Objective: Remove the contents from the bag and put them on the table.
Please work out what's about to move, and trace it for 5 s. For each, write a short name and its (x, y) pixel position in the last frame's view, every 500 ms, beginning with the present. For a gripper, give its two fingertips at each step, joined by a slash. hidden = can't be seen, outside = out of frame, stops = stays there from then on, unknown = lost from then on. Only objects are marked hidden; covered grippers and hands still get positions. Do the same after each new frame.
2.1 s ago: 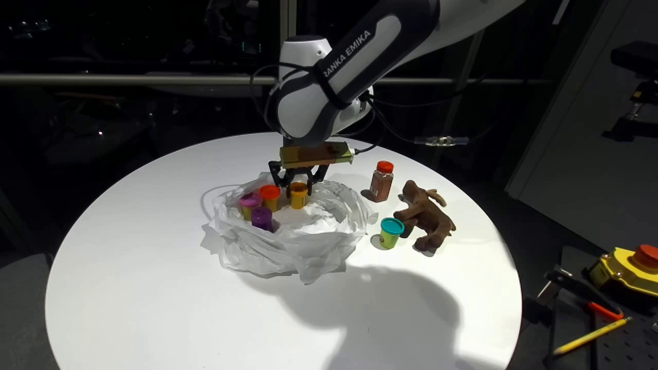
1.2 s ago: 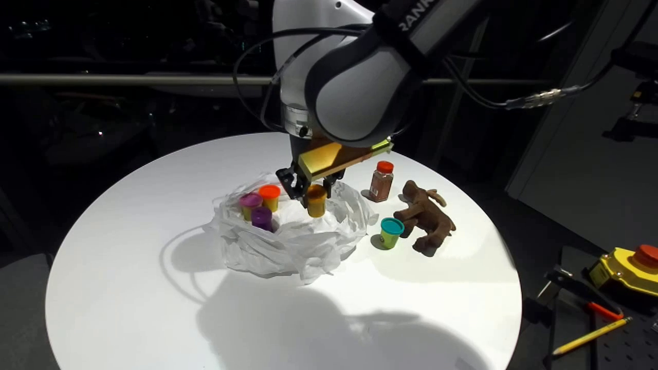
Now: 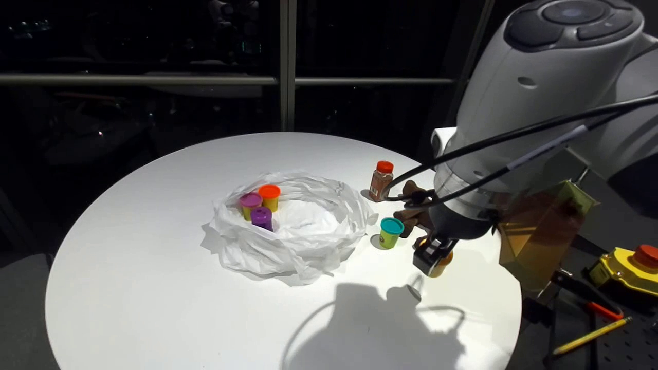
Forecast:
yellow tub with orange lid: (438, 261) (413, 246) (399, 269) (394, 282) stops
gripper: (441, 248)/(425, 267) (418, 233)/(403, 248) (404, 269)/(393, 288) (396, 271)/(385, 292) (395, 253)/(375, 288) (389, 229)/(360, 257) (346, 170)/(310, 189) (326, 182)/(290, 197) (302, 198)/(264, 210) (289, 203)/(251, 214) (284, 208)/(246, 218)

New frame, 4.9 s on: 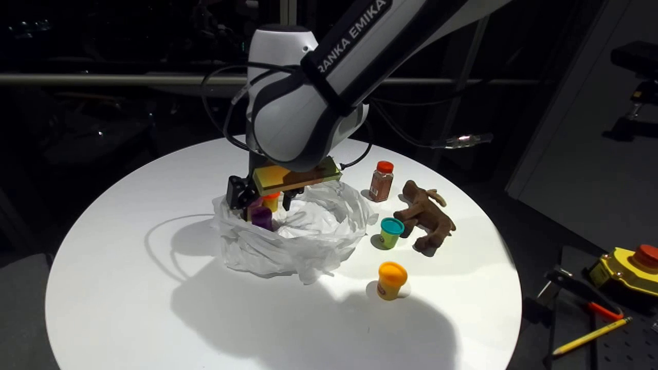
purple shaker: (262, 221) (262, 221) (264, 219) (266, 209) (292, 197) (338, 224) (358, 257) (360, 312) (341, 321) (332, 311) (328, 311)
gripper: (285, 208)/(246, 218) (282, 208)/(248, 217) (275, 210)/(255, 216) (276, 202)/(255, 208) (300, 180)/(279, 190) (345, 202)/(324, 219) (367, 233)/(348, 253) (366, 292)/(350, 317) (345, 298)/(329, 324) (336, 288)/(322, 313) (333, 283)/(314, 318)

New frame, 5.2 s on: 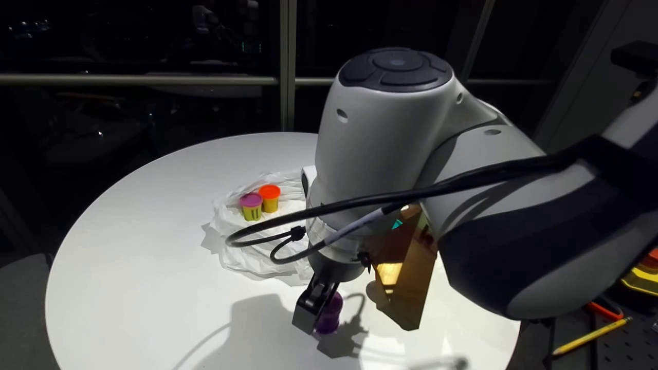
yellow tub with red lid: (269, 198) (269, 198) (269, 198) (266, 199) (269, 199) (270, 199) (270, 199) (270, 199) (269, 199) (268, 196) (275, 180)
gripper: (334, 275)/(310, 320) (325, 218)/(288, 247) (324, 167)/(289, 183) (305, 189)/(278, 210) (295, 191)/(272, 214) (291, 189)/(270, 212) (286, 185)/(266, 208) (281, 189)/(262, 211) (275, 191)/(260, 208) (273, 192)/(263, 204) (276, 176)/(265, 188)

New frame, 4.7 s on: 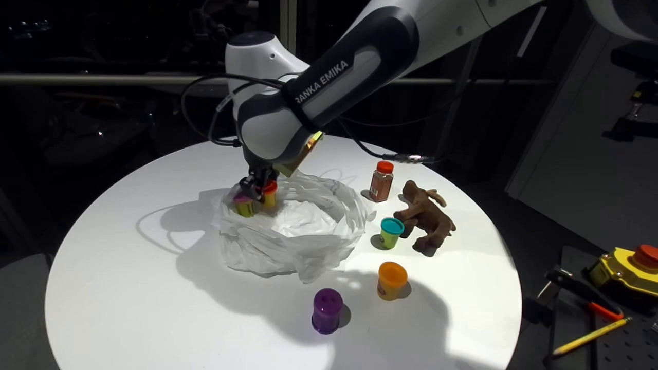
yellow tub with red lid: (267, 194) (280, 175) (302, 172) (361, 202) (420, 232) (455, 246) (451, 258) (445, 246) (408, 235) (375, 238) (368, 238)
gripper: (272, 188)/(262, 200) (284, 169)/(273, 181) (308, 168)/(294, 179) (353, 193)/(338, 204) (422, 226)/(407, 239) (456, 238)/(443, 252) (451, 250)/(439, 264) (445, 239)/(432, 251) (415, 226)/(401, 237) (375, 236)/(361, 246) (382, 228)/(358, 245)

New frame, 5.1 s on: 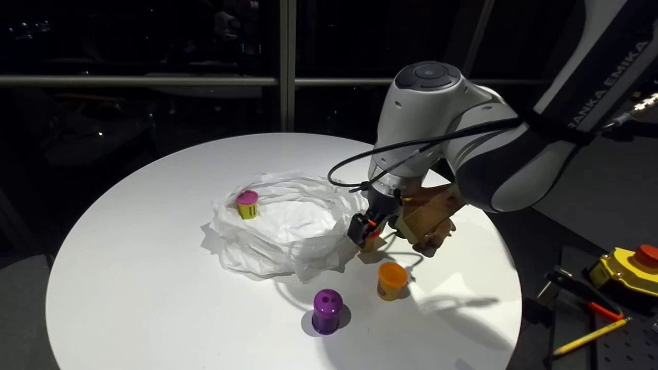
yellow tub with magenta lid: (247, 203) (247, 203) (247, 203) (247, 203) (247, 203) (247, 203) (248, 203) (250, 200) (268, 188) (297, 170) (292, 192)
gripper: (389, 224)/(361, 244) (392, 188)/(361, 209) (345, 176)/(316, 200) (304, 188)/(275, 212) (285, 197)/(256, 218) (270, 192)/(240, 210) (261, 196)/(241, 208) (258, 196)/(241, 206) (275, 173)/(259, 183) (307, 155)/(291, 164) (300, 169)/(284, 182)

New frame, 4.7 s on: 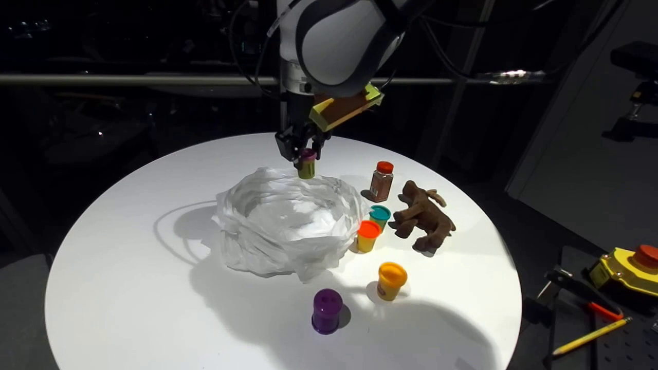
yellow tub with magenta lid: (306, 163) (284, 205) (262, 247) (240, 287) (222, 297) stops
white plastic bag: (290, 223) (290, 223) (290, 223) (290, 223) (290, 223) (290, 223) (290, 223) (290, 223) (289, 224) (281, 227) (265, 224)
gripper: (315, 157)/(299, 167) (285, 179)/(268, 194) (252, 225)/(232, 247) (250, 272)/(232, 296) (234, 276)/(209, 307) (235, 239)/(196, 279) (283, 179)/(252, 204) (309, 177)/(283, 200) (306, 205)/(284, 231) (296, 230)/(278, 261) (301, 224)/(286, 256)

